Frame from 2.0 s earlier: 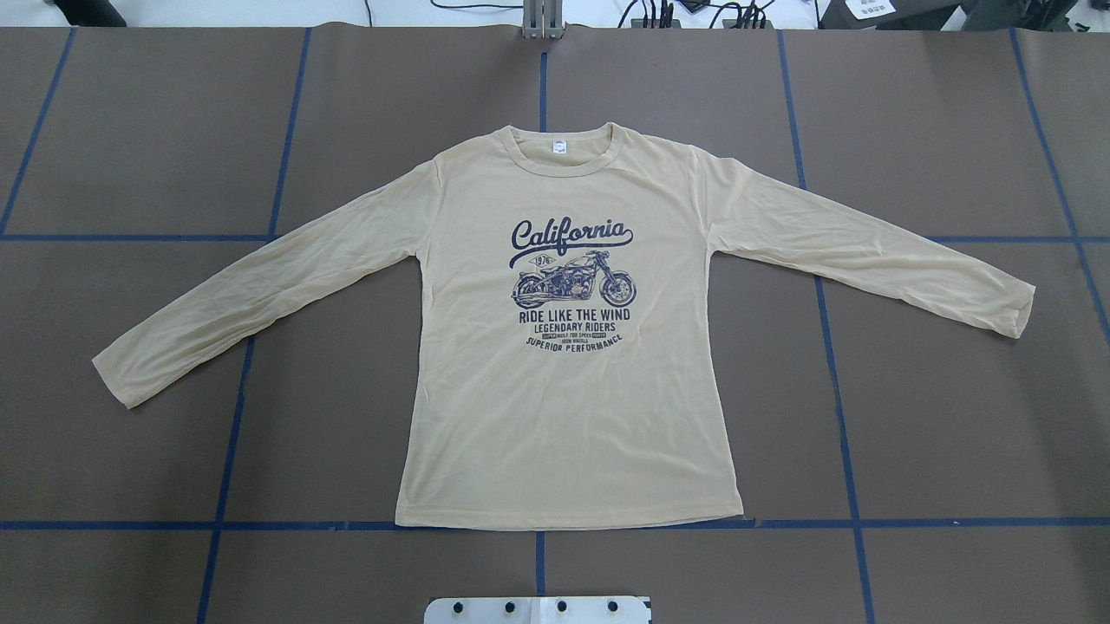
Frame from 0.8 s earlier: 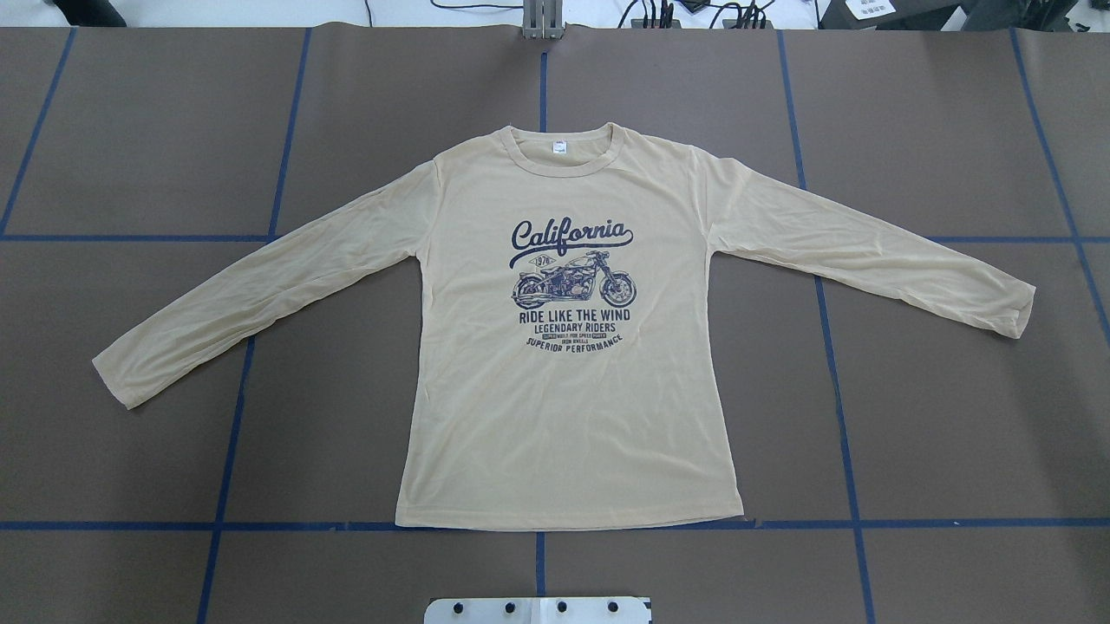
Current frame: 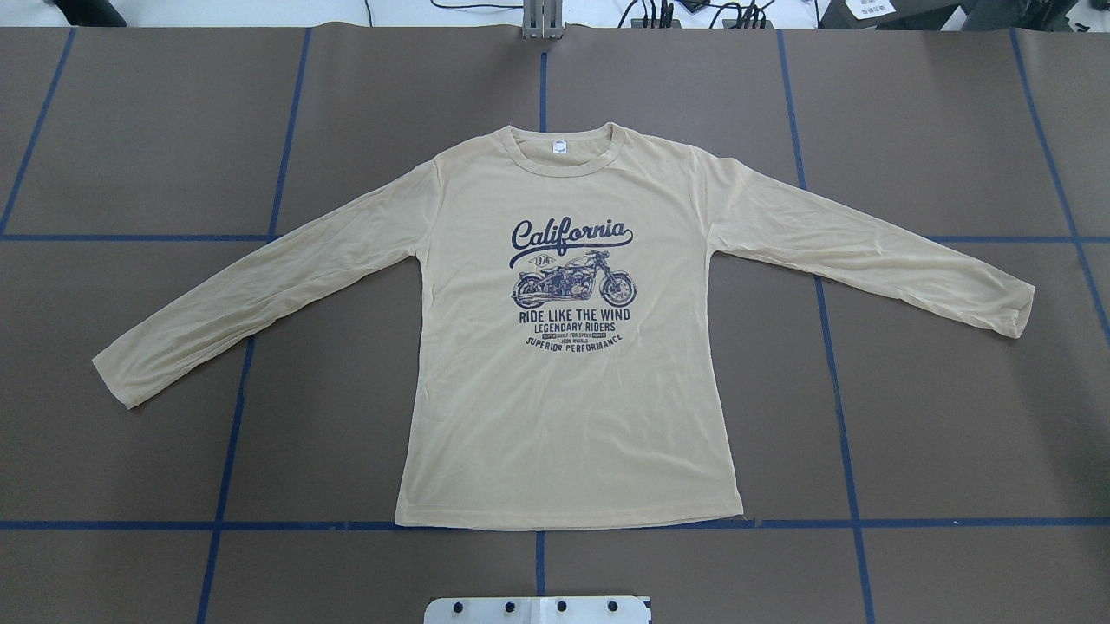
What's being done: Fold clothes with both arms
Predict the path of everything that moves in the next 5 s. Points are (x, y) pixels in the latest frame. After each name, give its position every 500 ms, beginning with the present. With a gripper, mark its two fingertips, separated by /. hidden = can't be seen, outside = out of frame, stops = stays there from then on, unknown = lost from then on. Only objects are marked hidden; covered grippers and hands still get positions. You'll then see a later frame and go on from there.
cream long-sleeved shirt: (564, 319) (564, 319) (564, 319) (564, 319) (564, 319) (565, 319) (566, 319) (566, 318) (562, 317) (549, 317) (534, 320)
robot's right gripper: outside outside (1052, 267)/(1107, 261) (1022, 282)/(1071, 277) (1010, 290)/(1049, 285) (1004, 290)/(1040, 285) (1007, 290)/(1030, 287) (1013, 285)/(1015, 285) (972, 246)/(974, 245) (839, 171)/(841, 171) (656, 137)/(658, 137)

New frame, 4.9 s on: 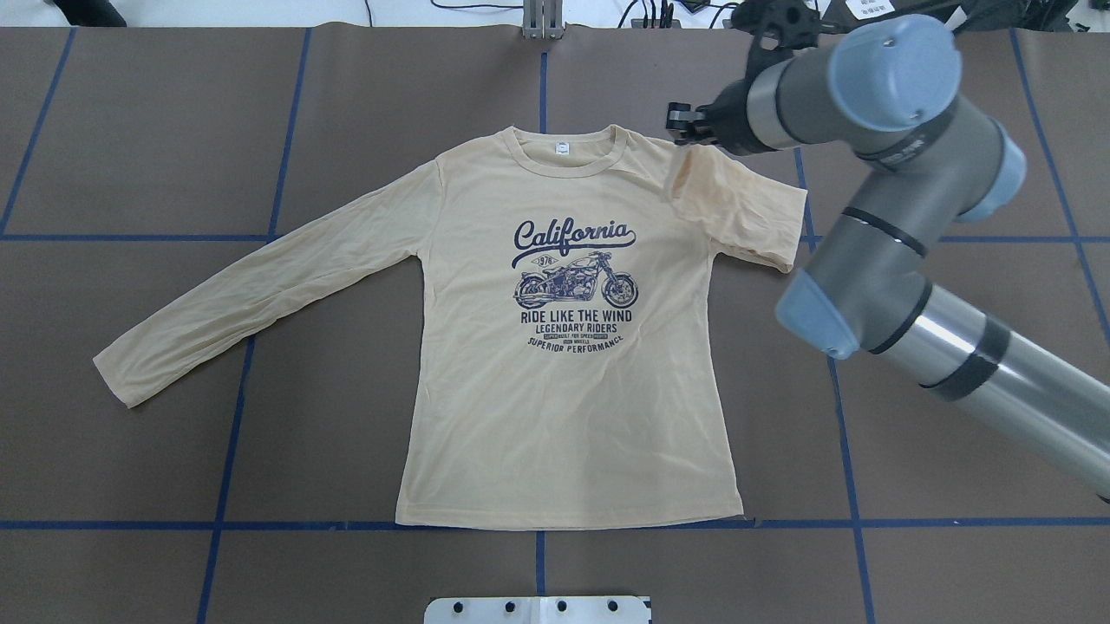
robot's left gripper: outside outside outside outside outside outside outside/(47, 209) (24, 267)/(80, 288) (47, 307)/(101, 322) (66, 325)/(110, 337) (82, 339)/(118, 350)
robot's right gripper: (679, 139)/(681, 139) (509, 127)/(511, 128) (431, 155)/(434, 156) (388, 151)/(414, 159) (387, 133)/(453, 154) (549, 101)/(620, 115) (816, 105)/(888, 105) (1061, 177)/outside outside stops

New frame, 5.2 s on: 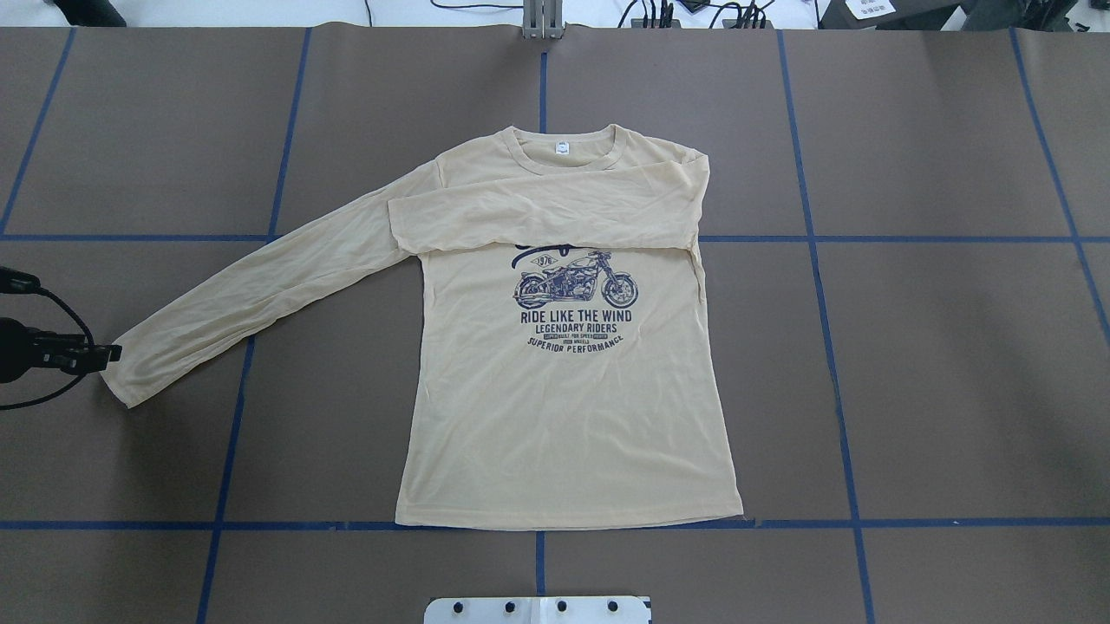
cream long-sleeved shirt: (519, 328) (519, 328) (519, 328) (519, 328) (519, 328) (523, 327) (536, 326) (554, 327) (563, 328) stops
robot's left gripper: (84, 342)/(119, 353) (89, 346)/(120, 355) (97, 351)/(119, 358) (100, 355)/(120, 361) (112, 357)/(113, 357) (125, 338)/(125, 339) (233, 255)/(234, 255) (380, 170)/(380, 170) (569, 127)/(570, 127) (667, 177)/(667, 177) (693, 188)/(710, 177)

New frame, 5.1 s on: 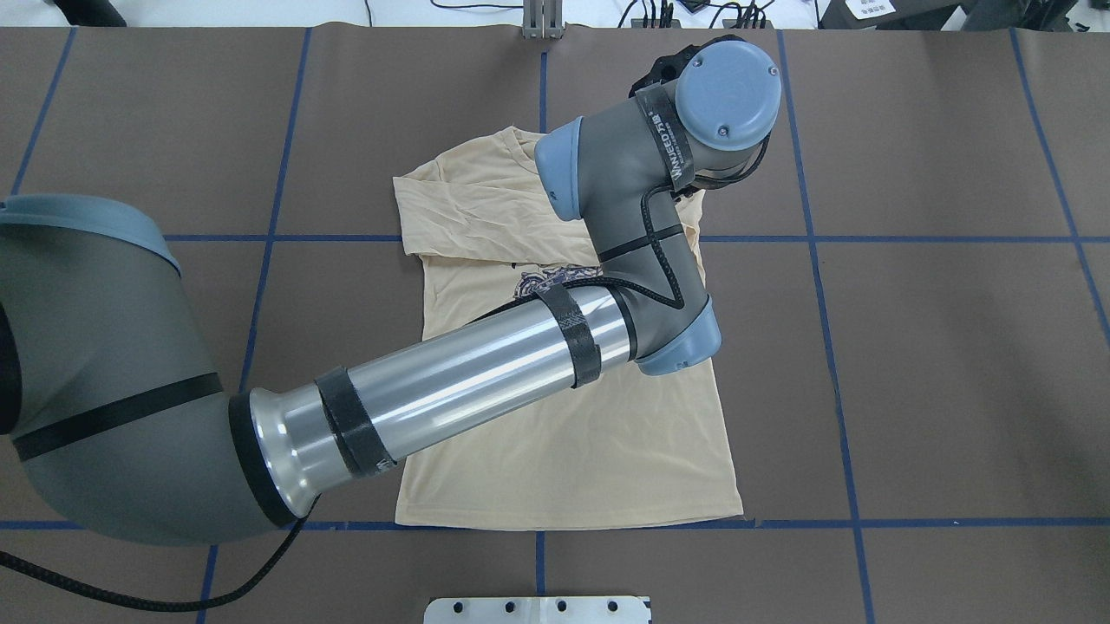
robot's left gripper: (691, 187)/(716, 171) (672, 202)/(739, 175) (563, 229)/(631, 224) (413, 273)/(479, 282) (358, 331)/(422, 345) (349, 416)/(415, 423) (361, 484)/(422, 486) (382, 515)/(422, 516) (387, 520)/(426, 520) (398, 518)/(430, 519) (399, 512)/(428, 512)
robot's right gripper: outside outside (1034, 209)/(1106, 210) (893, 280)/(966, 290) (804, 377)/(877, 390) (786, 419)/(859, 431) stops

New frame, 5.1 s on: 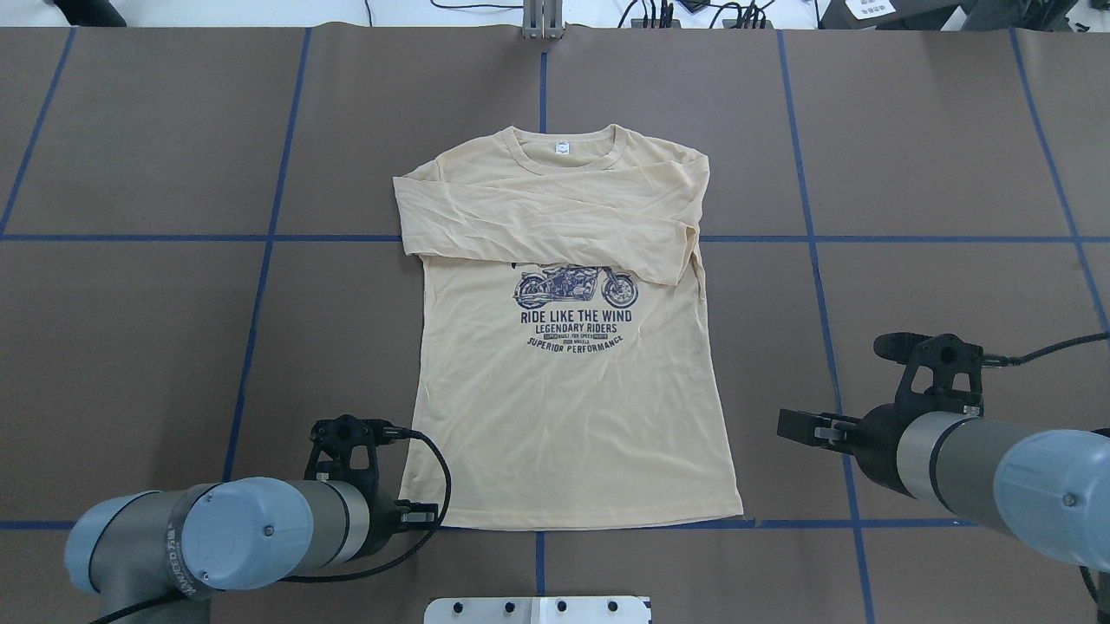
cream long-sleeved shirt: (565, 329) (565, 329) (565, 329) (565, 329) (565, 329) (565, 329) (565, 329) (565, 329) (565, 329) (566, 351) (566, 392)
robot's left gripper: (399, 511)/(427, 512) (394, 510)/(422, 511) (395, 513)/(420, 513) (409, 509)/(410, 509) (417, 506)/(417, 506) (422, 506)/(423, 506) stops
robot's right gripper: (785, 419)/(858, 431) (785, 419)/(859, 430) (786, 420)/(859, 431) (783, 424)/(856, 435) (753, 452)/(824, 461) (710, 477)/(767, 484) (711, 492)/(748, 495) (716, 499)/(752, 501) (719, 498)/(744, 500) (724, 497)/(726, 497) (722, 486)/(724, 486)

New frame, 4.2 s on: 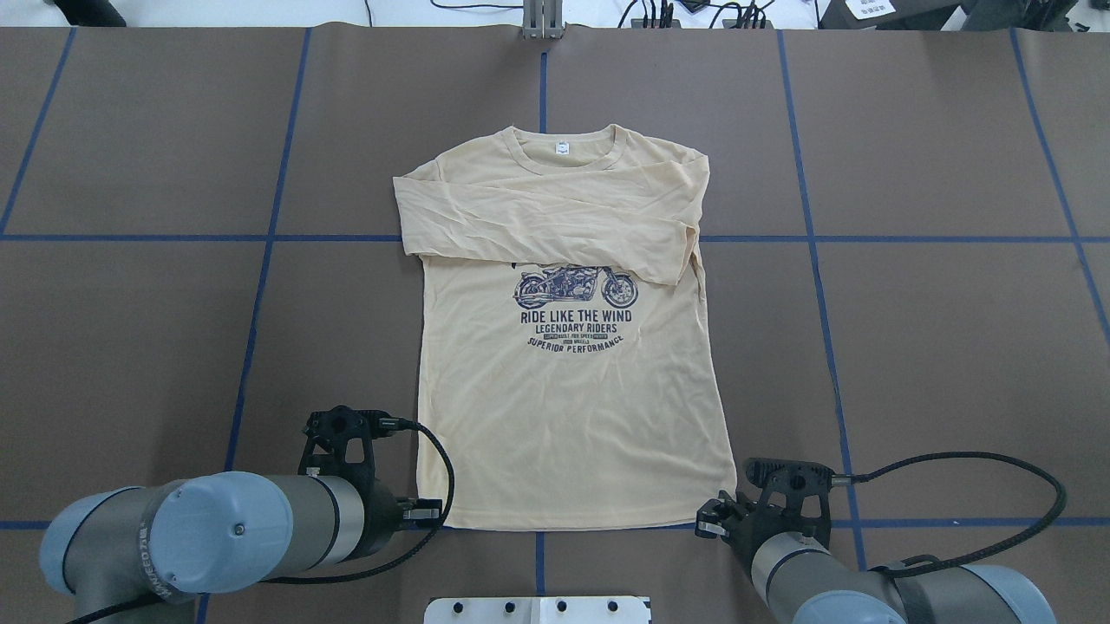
cream long-sleeved shirt: (565, 329) (566, 370) (567, 410) (567, 438) (565, 407) (564, 377) (564, 364) stops
robot's left gripper: (423, 507)/(423, 508) (425, 507)/(425, 507) (420, 526)/(420, 526) (358, 603)/(359, 603) (393, 501)/(394, 501) (411, 377)/(412, 377) (408, 320)/(409, 320) (417, 281)/(418, 281) (420, 276)/(421, 276) (407, 272)/(436, 270) (368, 292)/(431, 295)
robot's right gripper: (721, 498)/(735, 499) (722, 492)/(724, 492) (734, 504)/(736, 504) (779, 609)/(781, 609) (757, 502)/(759, 503) (729, 385)/(731, 385) (712, 309)/(714, 310) (704, 270)/(706, 271) (705, 259)/(709, 260) (696, 252)/(726, 258) (697, 245)/(765, 254)

